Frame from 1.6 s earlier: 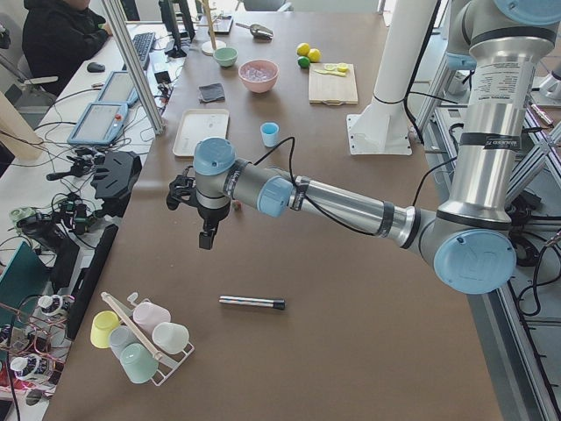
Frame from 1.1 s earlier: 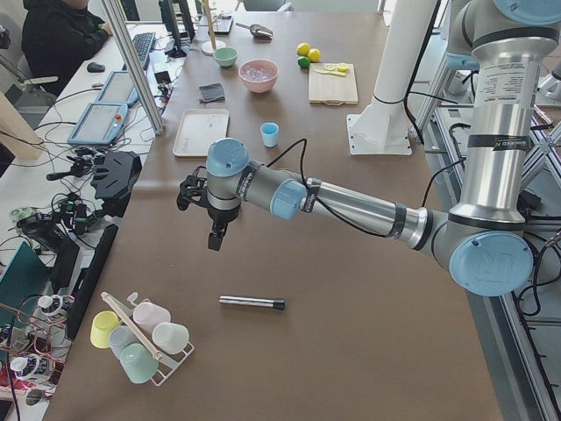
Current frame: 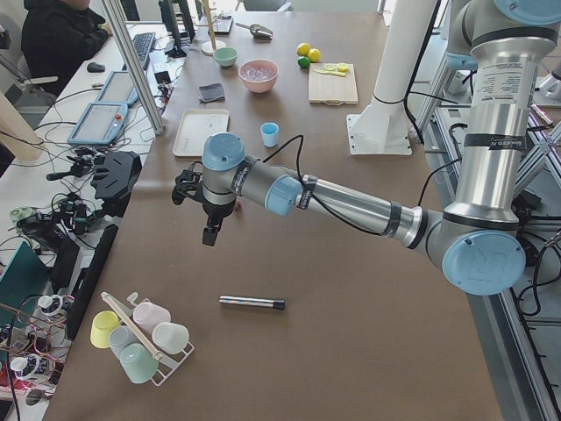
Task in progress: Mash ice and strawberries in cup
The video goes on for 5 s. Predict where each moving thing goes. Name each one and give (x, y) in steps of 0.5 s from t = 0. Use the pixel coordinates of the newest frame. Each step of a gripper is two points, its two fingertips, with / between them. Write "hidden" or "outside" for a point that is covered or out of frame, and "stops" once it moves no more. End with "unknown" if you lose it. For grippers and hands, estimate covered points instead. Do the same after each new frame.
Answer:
clear ice cube: (265, 76) (265, 76) (265, 76) (265, 76) (265, 76) (265, 76) (265, 76) (265, 76) (265, 76) (259, 77) (251, 79)
robot's right gripper: outside (257, 4)/outside (254, 22)/(252, 16) (256, 51)/(254, 43) (263, 76)/(260, 68) (266, 81)/(263, 73) (265, 82)/(262, 75) (263, 83)/(262, 78) (263, 83)/(261, 78) (259, 77)/(258, 72) (251, 80)/(251, 75)

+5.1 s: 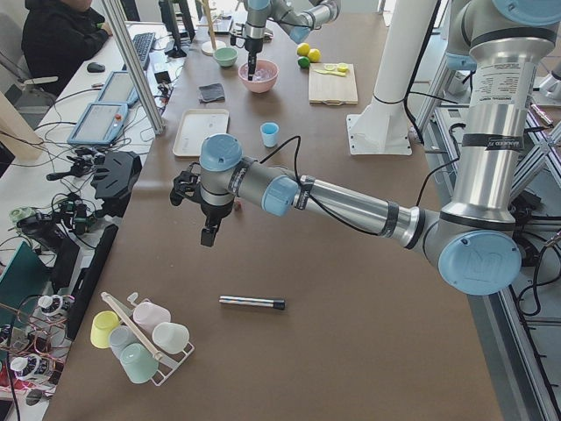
clear ice cube: (251, 79) (257, 99) (263, 120) (264, 127) hidden hidden hidden hidden hidden hidden hidden
robot's left gripper: (210, 243)/(220, 217) (208, 242)/(219, 215) (206, 242)/(217, 215) (202, 242)/(213, 215) (202, 241)/(213, 215) (200, 240)/(211, 213) (200, 236)/(210, 209) stops
robot's right gripper: (250, 82)/(250, 78) (256, 109)/(258, 104) (262, 124)/(264, 119) (262, 129)/(264, 123) (255, 122)/(258, 111) (244, 74)/(245, 65) (248, 64)/(246, 54) (252, 72)/(250, 63) (254, 76)/(252, 66) stops

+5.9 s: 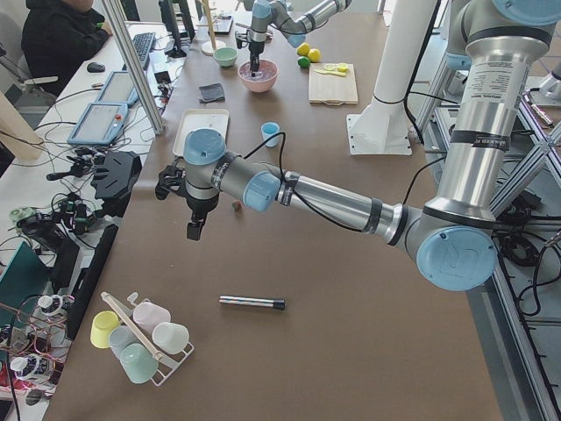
clear ice cube: (253, 75) (252, 85) (251, 94) (252, 104) (257, 114) (262, 124) hidden hidden hidden hidden hidden
robot's left gripper: (197, 237)/(207, 211) (197, 238)/(207, 211) (197, 237)/(207, 211) (196, 234)/(207, 209) (193, 227)/(204, 202) (193, 224)/(204, 200) (193, 224)/(204, 200) (193, 224)/(204, 199) (195, 213)/(205, 190) (214, 195)/(222, 175) (224, 203)/(231, 185)
robot's right gripper: (253, 78)/(252, 73) (252, 73)/(250, 68) (248, 84)/(249, 79) (252, 117)/(254, 111) (258, 126)/(259, 120) (262, 130)/(263, 124) (264, 130)/(265, 124) (268, 130)/(269, 124) (262, 124)/(265, 113) (240, 62)/(241, 54) (245, 15)/(241, 10)

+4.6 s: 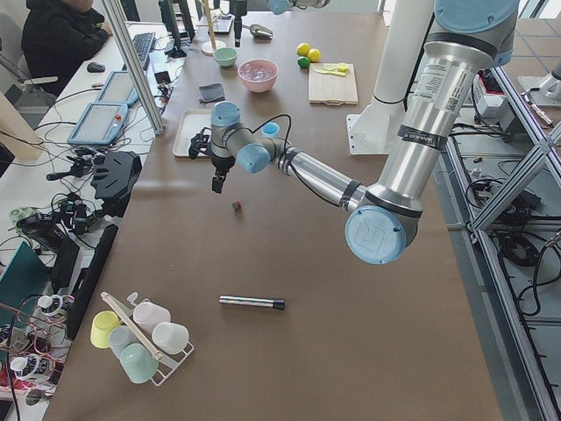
robot's left gripper: (219, 193)/(227, 174) (222, 209)/(230, 191) (222, 212)/(229, 195) (229, 211)/(236, 194) (235, 213)/(240, 196) (237, 206)/(239, 198) (235, 190)/(237, 184) (244, 153)/(246, 146) (263, 130)/(264, 123) (271, 127)/(272, 120) (271, 129)/(272, 122)
robot's right gripper: (238, 47)/(238, 39) (249, 10)/(245, 5) (263, 4)/outside (264, 3)/outside (263, 2)/outside (264, 3)/outside (264, 4)/outside (267, 5)/(261, 1) stops

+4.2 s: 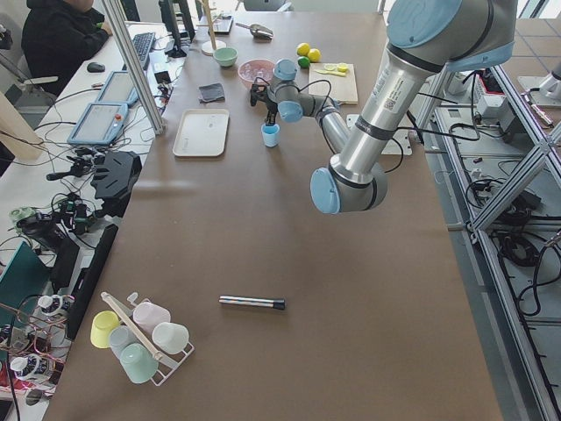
steel muddler with black tip: (252, 302) (252, 302) (252, 302) (252, 302) (252, 302) (252, 302) (252, 302) (252, 302) (252, 302) (249, 294) (244, 284)
robot's left gripper: (268, 127)/(269, 120) (272, 127)/(272, 121) (269, 131)/(271, 118) (255, 156)/(257, 138) (233, 218)/(238, 197) (236, 287)/(243, 262) (238, 310)/(245, 284) (240, 316)/(246, 289) (239, 319)/(246, 292) (241, 316)/(248, 291) (245, 308)/(247, 299)
robot's right gripper: (268, 5)/(262, 1) (269, 5)/(263, 1) (269, 6)/(264, 2) (270, 5)/(264, 1) (270, 5)/(264, 1) (272, 4)/outside (273, 5)/outside (275, 5)/outside stops

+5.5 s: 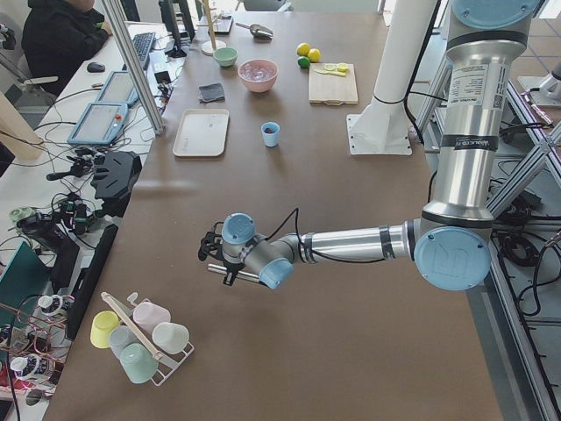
steel muddler with black tip: (240, 275) (224, 216) (209, 158) (209, 124) (207, 98) (212, 95) (219, 94) (226, 94) (229, 94) (233, 93) (237, 93)
robot's left gripper: (233, 279)/(235, 272) (199, 215)/(201, 208) (202, 161)/(204, 155) (200, 118)/(203, 113) (201, 95)/(204, 90) (205, 96)/(208, 92) (215, 95)/(218, 90) (221, 95)/(223, 90) (221, 92)/(224, 87) (224, 92)/(226, 87) (234, 97)/(236, 92)

